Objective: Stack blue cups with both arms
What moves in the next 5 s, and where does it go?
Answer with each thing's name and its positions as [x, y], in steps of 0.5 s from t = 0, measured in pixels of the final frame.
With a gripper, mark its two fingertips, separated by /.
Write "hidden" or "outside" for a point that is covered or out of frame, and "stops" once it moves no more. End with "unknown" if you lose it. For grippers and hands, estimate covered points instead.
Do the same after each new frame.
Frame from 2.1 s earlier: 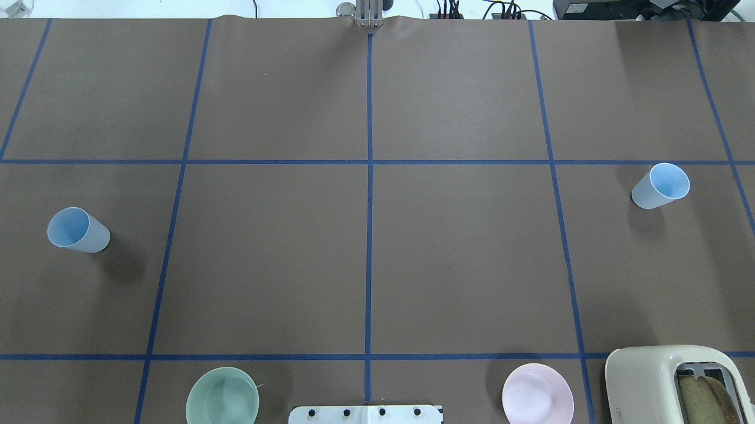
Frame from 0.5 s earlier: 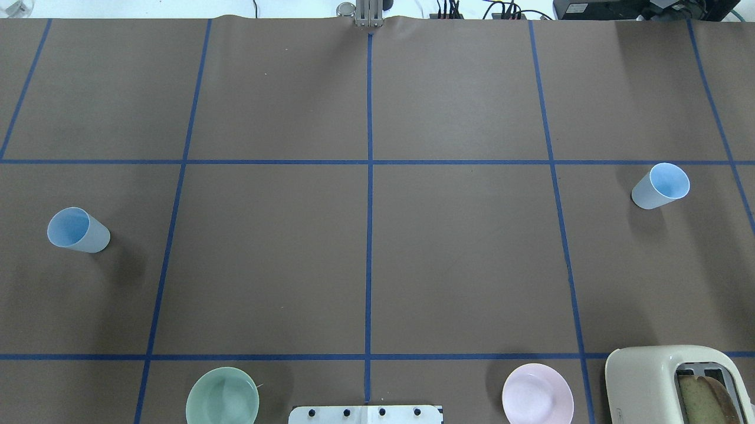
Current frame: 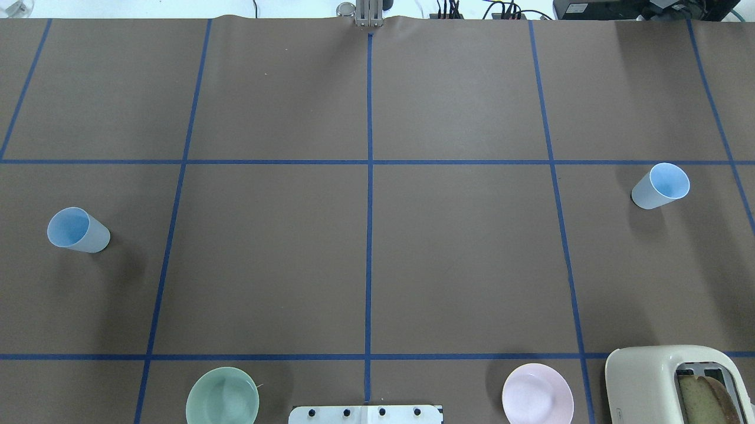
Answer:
light blue cup: [78, 231] [78, 231] [78, 231] [78, 231] [76, 232] [101, 223] [177, 177] [297, 178] [361, 204] [374, 219] [376, 223]
robot's left gripper: outside outside [11, 199]/[53, 207] [36, 222]/[65, 229] [54, 227]/[54, 227] [71, 223]/[72, 223] [151, 170]/[152, 170] [280, 170]/[281, 170] [347, 202]/[348, 202] [357, 217]/[358, 217] [358, 221]/[360, 221]

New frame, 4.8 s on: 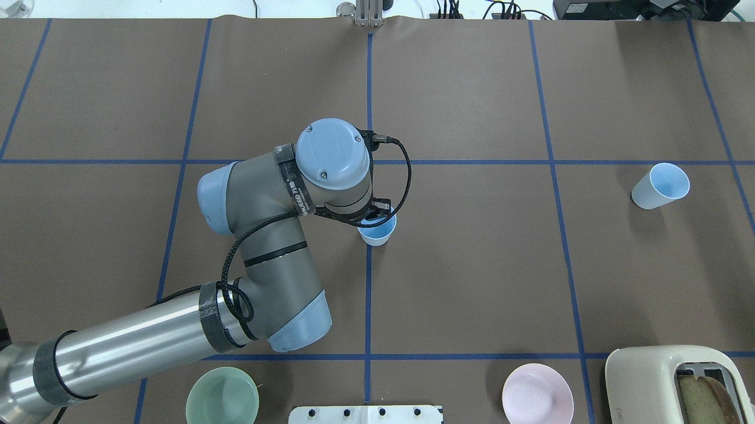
light blue cup: [661, 186] [661, 186] [661, 186] [661, 186] [661, 186] [661, 186] [661, 186] [664, 189] [662, 186] [606, 145] [499, 138]
robot's left gripper: [359, 220]/[360, 220] [338, 206]/[366, 207] [222, 145]/[272, 154] [14, 91]/[64, 110] outside outside outside outside outside outside outside
robot's right gripper: outside outside outside outside [706, 142]/[746, 128] [685, 170]/[722, 156] [676, 185]/[711, 171] [677, 187]/[699, 178] [677, 176]/[678, 175] [631, 141]/[633, 140] [523, 133]/[525, 133]

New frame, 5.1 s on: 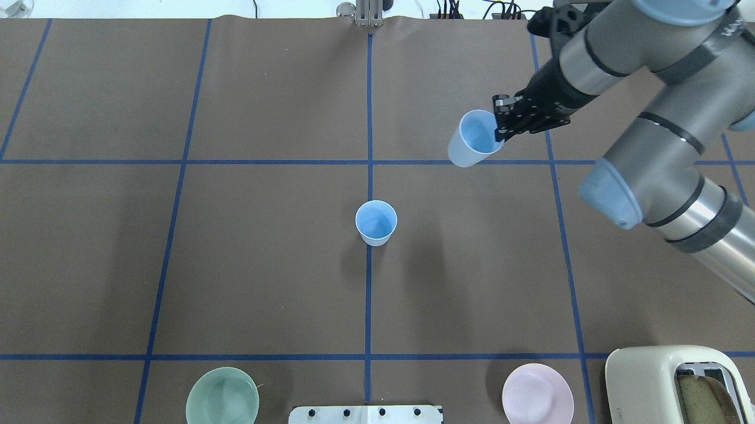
light blue cup: [475, 138] [384, 194] [375, 214] [373, 218] stops
robot's right gripper: [498, 138]/[500, 138] [404, 190]/[406, 190] [395, 214]/[397, 214] [393, 216]/[394, 216] [383, 207]/[406, 208] [412, 148]/[461, 150] [556, 90]/[604, 82] [715, 104]/outside outside outside outside

